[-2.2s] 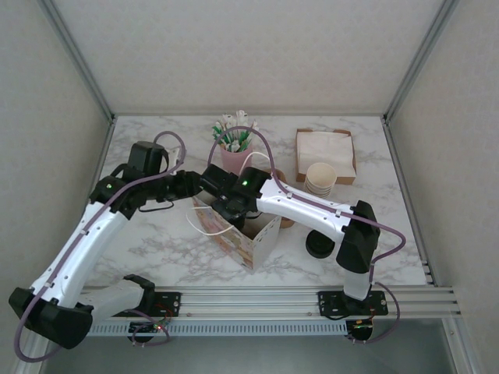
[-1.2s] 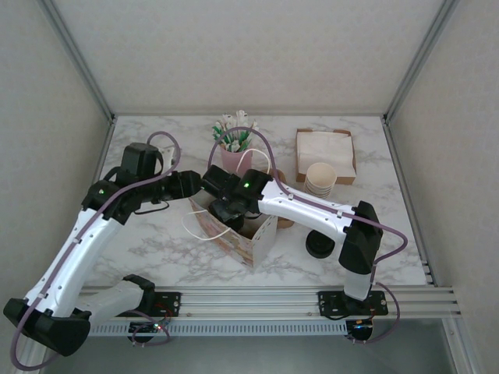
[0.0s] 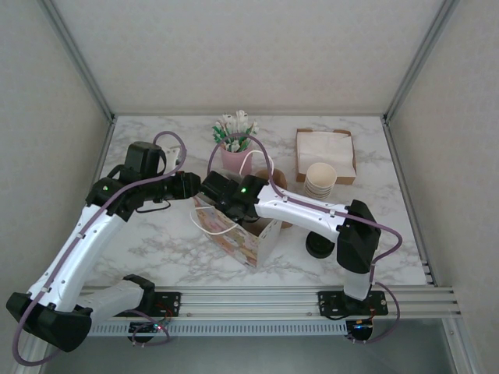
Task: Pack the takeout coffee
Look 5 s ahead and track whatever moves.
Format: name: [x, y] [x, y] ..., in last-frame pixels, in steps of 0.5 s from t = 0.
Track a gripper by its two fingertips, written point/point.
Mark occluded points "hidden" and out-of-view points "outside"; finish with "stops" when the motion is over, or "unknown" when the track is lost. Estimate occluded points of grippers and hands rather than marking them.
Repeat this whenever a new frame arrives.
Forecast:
robot's left gripper: [195, 185]/[202, 185] [196, 185]/[201, 185] [196, 184]/[196, 184] [192, 182]/[192, 182] [191, 182]/[191, 182] [191, 181]/[191, 181] [191, 181]/[191, 181] [191, 181]/[191, 181] [191, 181]/[192, 181] stops
robot's right gripper: [221, 216]/[237, 207] [221, 216]/[237, 207] [217, 207]/[234, 198] [218, 206]/[235, 197] [219, 213]/[235, 204] [223, 216]/[239, 205] [227, 223]/[242, 211] [224, 224]/[240, 212] [231, 222]/[245, 210] [236, 230]/[250, 218] [231, 230]/[246, 219]

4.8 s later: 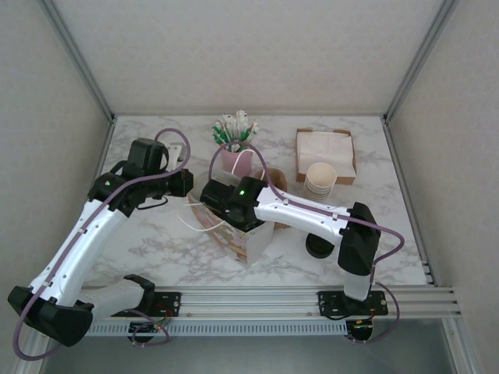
patterned paper bag: [232, 217] [232, 217] [232, 217] [231, 217] [230, 217] [230, 217] [229, 217] [229, 212] [222, 206] stops
coffee cup with black lid: [243, 228] [242, 228] [242, 228] [241, 228] [241, 228] [240, 228] [240, 228] [242, 219] [238, 217] stops
robot's left gripper: [192, 180]/[193, 180] [195, 180]/[197, 181] [195, 180]/[197, 181] [195, 180]/[196, 180] [193, 180]/[195, 180] [192, 179]/[193, 180] [188, 179]/[190, 179] [183, 178]/[185, 178] [180, 177]/[182, 178] [175, 174]/[180, 175] [163, 172]/[180, 173]
robot's right gripper: [235, 229]/[250, 217] [230, 232]/[246, 221] [232, 233]/[248, 223] [230, 232]/[246, 222] [219, 224]/[243, 210] [215, 221]/[242, 205] [214, 213]/[243, 196] [217, 200]/[248, 182] [223, 184]/[255, 168] [239, 152]/[272, 143] [254, 128]/[284, 125]

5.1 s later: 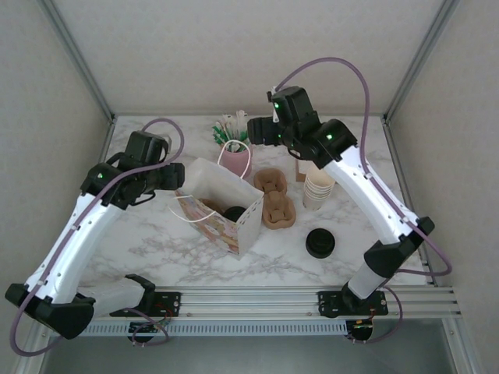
robot's right gripper: [255, 127]/[282, 125] [257, 126]/[266, 126] [257, 126]/[263, 127] [256, 129]/[262, 129] [255, 124]/[255, 125] [258, 113]/[258, 113] [254, 110]/[255, 110] [245, 121]/[254, 121] [257, 115]/[264, 116] [252, 111]/[261, 112] [249, 114]/[250, 115]

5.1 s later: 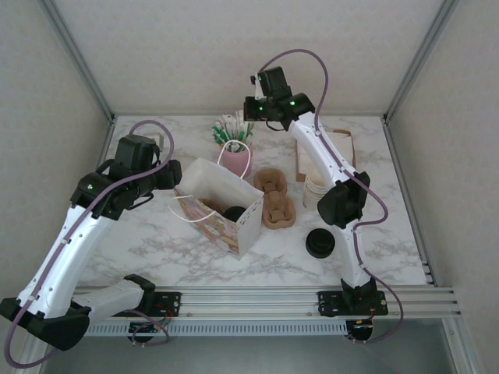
white wrapped straw: [247, 136] [250, 131] [256, 130] [237, 170] [218, 193] hidden hidden hidden hidden hidden hidden
white paper napkin: [325, 153] [325, 153] [325, 153] [325, 153] [325, 153] [325, 153] [325, 153] [325, 153] [325, 153] [325, 151] [316, 147]
robot's right gripper: [248, 110]/[248, 110] [258, 96]/[258, 96] [291, 89]/[292, 89] [233, 143]/[234, 143] [206, 155]/[221, 145] [335, 102]/[355, 109] [331, 161]/[342, 174] [327, 165]/[334, 179] [327, 163]/[332, 174] [329, 169]/[329, 170] [341, 110]/[341, 110]

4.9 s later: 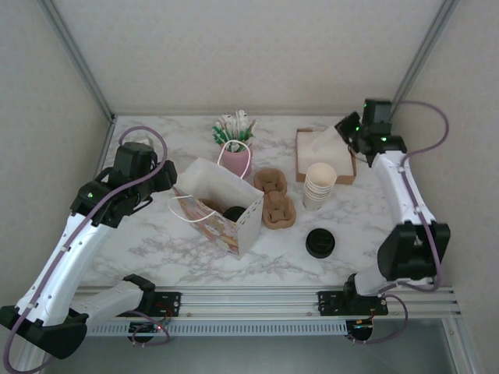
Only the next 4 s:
white paper napkin: [326, 145] [278, 154] [230, 163] [217, 181] [213, 198] stops
robot's left gripper: [150, 172]/[169, 168] [150, 172]/[169, 168] [151, 172]/[170, 168] [151, 172]/[170, 168] [151, 172]/[170, 168] [144, 170]/[171, 164] [101, 173]/[133, 153] [98, 195]/[123, 177] [121, 189]/[147, 178]
robot's right gripper: [341, 128]/[341, 128] [285, 104]/[285, 104] [238, 144]/[239, 144] [225, 158]/[225, 158] [219, 196]/[219, 196] [216, 194]/[231, 177] [294, 146]/[332, 136] [353, 168]/[383, 175] [335, 184]/[361, 188]

